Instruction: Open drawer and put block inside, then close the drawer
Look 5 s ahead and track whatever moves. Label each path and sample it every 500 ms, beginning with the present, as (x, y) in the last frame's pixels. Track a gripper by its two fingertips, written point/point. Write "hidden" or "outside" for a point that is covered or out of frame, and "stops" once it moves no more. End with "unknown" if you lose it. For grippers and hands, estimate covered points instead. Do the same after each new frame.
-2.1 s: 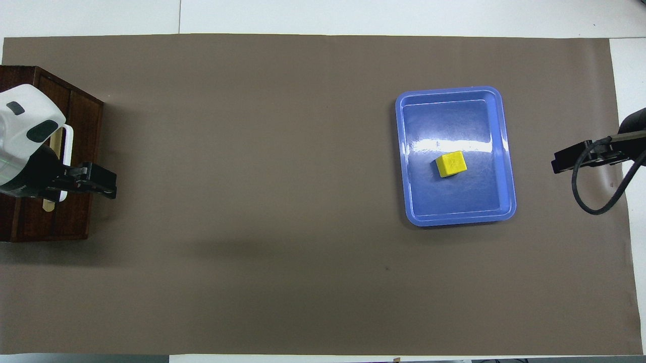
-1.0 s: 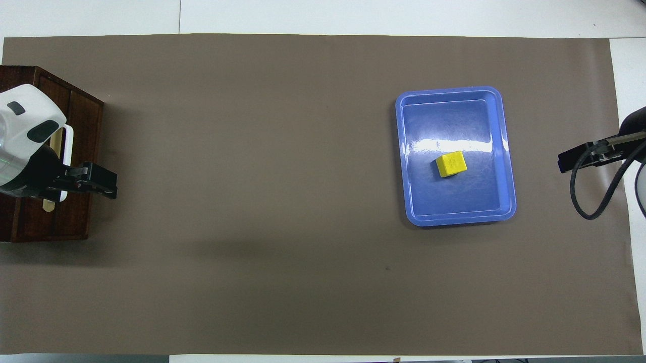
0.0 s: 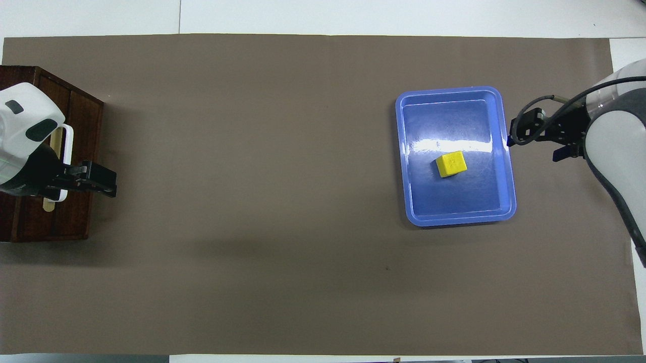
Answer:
yellow block: (451, 163) (451, 163) (451, 163) (451, 163) (451, 163) (451, 163) (451, 165) (451, 158) (434, 142) (393, 134) (343, 132)
wooden drawer with white handle: (24, 159) (24, 159) (24, 159) (24, 159) (24, 159) (24, 159) (24, 159) (48, 159) (70, 159) (74, 159) (76, 159)
robot's left gripper: (107, 192)/(53, 195) (107, 191)/(53, 195) (108, 178)/(54, 182) (116, 169)/(64, 173) (117, 167)/(67, 161) (111, 158)/(64, 147) (103, 159)/(57, 150) (132, 162)/(88, 149) (168, 165)/(127, 153) (170, 164)/(129, 154) (174, 145)/(128, 155)
robot's right gripper: (553, 155)/(510, 141) (504, 165)/(477, 134) (474, 167)/(457, 133) (473, 171)/(460, 136) (467, 182)/(453, 149) (465, 181)/(452, 150) (460, 175)/(452, 156) (459, 170)/(451, 151) (447, 149)/(438, 127) (402, 147)/(393, 123) (353, 145)/(348, 119)

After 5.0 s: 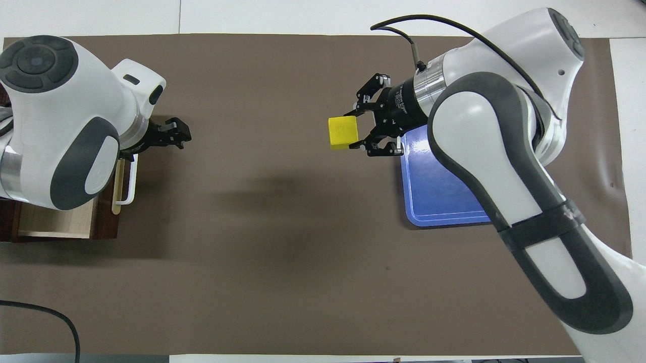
yellow block: (343, 132) (311, 135) (301, 139) (298, 141) (298, 141) (298, 143) (298, 143) (292, 142) (219, 137) (68, 130) (61, 157)
robot's left gripper: (174, 145)/(128, 155) (210, 132)/(191, 173) (264, 133)/(262, 179) (273, 123)/(278, 168) (291, 128)/(294, 174) (291, 132)/(293, 159) (291, 132)/(293, 159) (289, 131)/(291, 159) (219, 114)/(219, 143) (46, 112)/(43, 141) (54, 148)/(51, 173)
robot's right gripper: (353, 145)/(348, 119) (315, 150)/(312, 123) (308, 154)/(305, 127) (307, 155)/(304, 128) (307, 155)/(304, 128) (307, 158)/(304, 132) (307, 158)/(304, 131) (311, 160)/(306, 121) (316, 160)/(312, 113) (342, 147)/(337, 101) (417, 149)/(395, 108)

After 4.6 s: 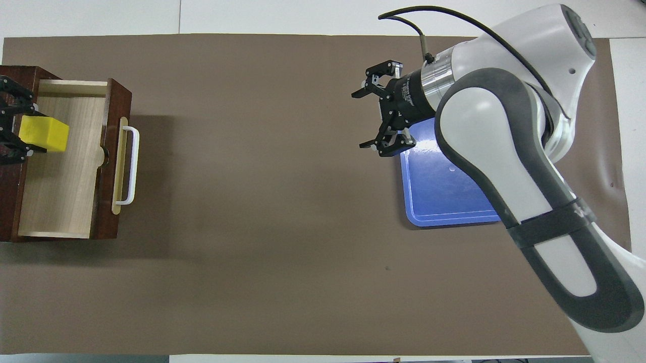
yellow block: (44, 134) (68, 166) (76, 172) (78, 174) (79, 175) (71, 176) (65, 176) hidden hidden hidden hidden
wooden drawer with white handle: (76, 159) (76, 159) (76, 159) (76, 159) (76, 159) (72, 160) (52, 160) (29, 159) stops
robot's left gripper: (37, 121)/(34, 149) (60, 153)/(57, 178) (72, 159)/(70, 184) (71, 155)/(70, 186) (119, 127)/(115, 172) (115, 139)/(110, 181) (93, 138)/(84, 180) (46, 142)/(39, 184) (46, 143)/(39, 185) (70, 137)/(49, 179) (96, 167)/(45, 187)
robot's right gripper: (365, 143)/(358, 98) (445, 151)/(417, 114) (538, 147)/(493, 134) (625, 163)/(569, 165) (625, 169)/(570, 173) (620, 168)/(566, 172) (615, 164)/(562, 168) stops

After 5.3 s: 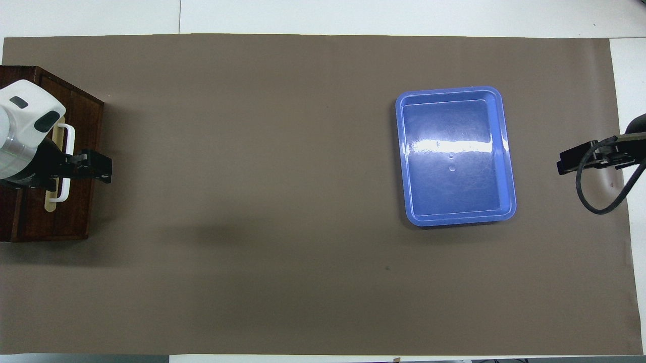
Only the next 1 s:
robot's left gripper: (102, 178)/(50, 186) (103, 178)/(52, 179) (98, 170)/(44, 169)

